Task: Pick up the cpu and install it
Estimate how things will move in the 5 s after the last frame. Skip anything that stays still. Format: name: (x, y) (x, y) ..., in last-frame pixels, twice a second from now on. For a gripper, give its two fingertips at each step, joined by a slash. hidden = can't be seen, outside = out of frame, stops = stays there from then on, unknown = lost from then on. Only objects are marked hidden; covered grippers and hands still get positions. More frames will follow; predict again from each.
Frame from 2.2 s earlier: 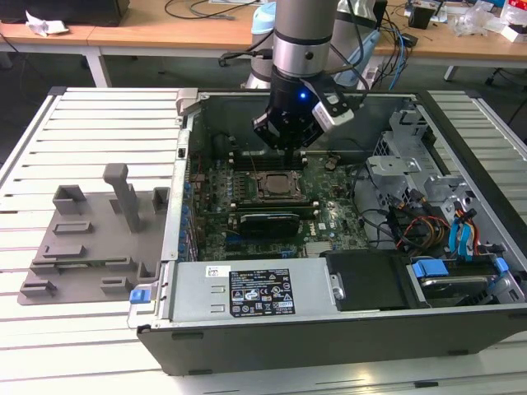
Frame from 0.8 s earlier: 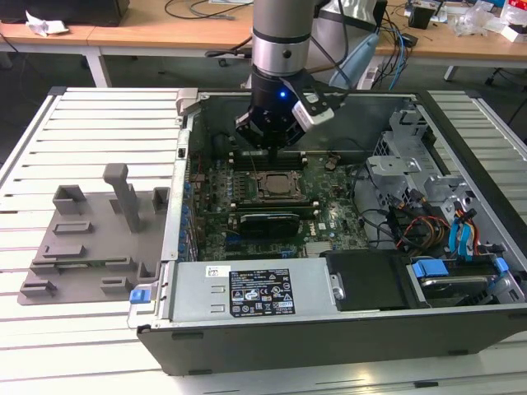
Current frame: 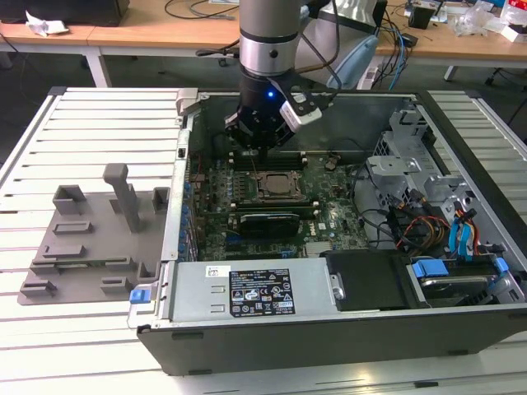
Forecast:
thin metal CPU socket lever: (253, 163) (253, 163) (253, 163) (253, 163) (253, 163) (253, 163) (253, 163) (255, 162) (259, 162) (271, 164) (273, 164)
gripper: (263, 169)/(263, 169) (258, 168)/(258, 168) (253, 168)/(253, 168) (249, 167)/(249, 167) (243, 163)/(243, 163) (242, 160)/(242, 160) (245, 157)/(244, 157) (249, 157)/(249, 157) (254, 157)/(253, 157) (258, 157)/(258, 157) (262, 157)/(261, 157)

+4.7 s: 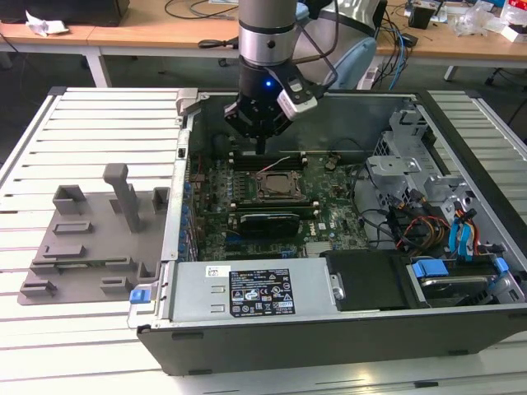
gripper: (260, 157)/(260, 157) (263, 157)/(262, 157) (265, 158)/(265, 158) (265, 158)/(265, 158) (265, 158)/(265, 158) (265, 159)/(265, 159) (265, 160)/(265, 160) (265, 162)/(265, 162) stops

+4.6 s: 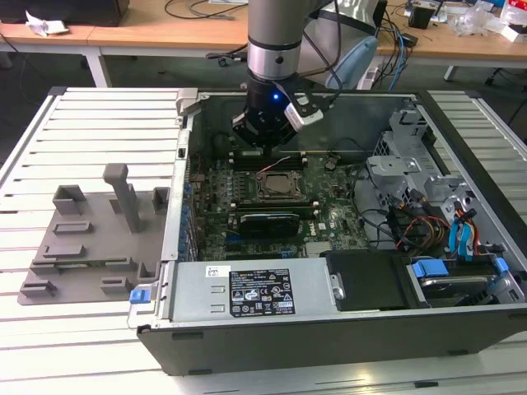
gripper: (266, 164)/(266, 164) (269, 164)/(269, 164) (272, 165)/(272, 165) (275, 166)/(275, 166) (279, 169)/(279, 169) (281, 171)/(281, 171) stops

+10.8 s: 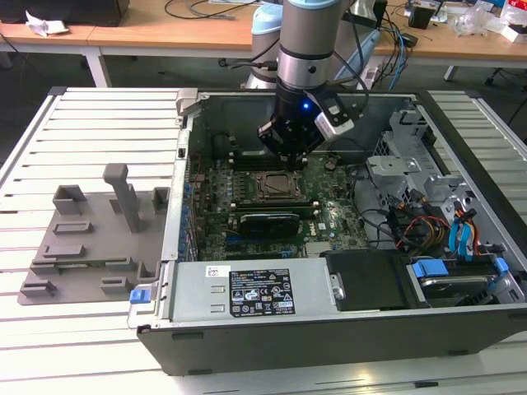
gripper: (289, 173)/(289, 173) (289, 172)/(289, 172) (289, 172)/(289, 172) (289, 173)/(289, 173) (290, 175)/(289, 175) (291, 181)/(290, 181) (291, 185)/(291, 185) (293, 193)/(293, 193) (293, 194)/(293, 194) (293, 197)/(293, 197) (286, 197)/(286, 197)

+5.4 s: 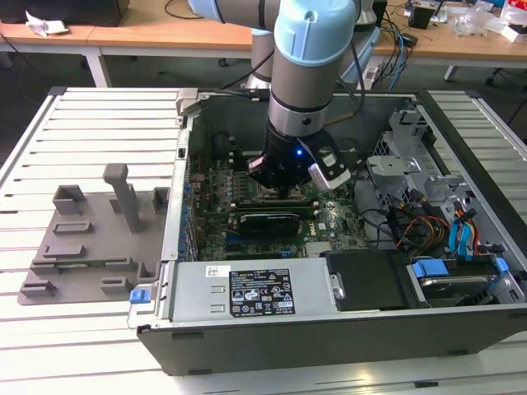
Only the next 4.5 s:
gripper: (283, 200)/(282, 200) (282, 202)/(282, 202) (282, 203)/(282, 203) (281, 205)/(281, 205) (271, 205)/(270, 205) (258, 206)/(257, 206) (252, 205)/(252, 205) (252, 202)/(252, 202) stops

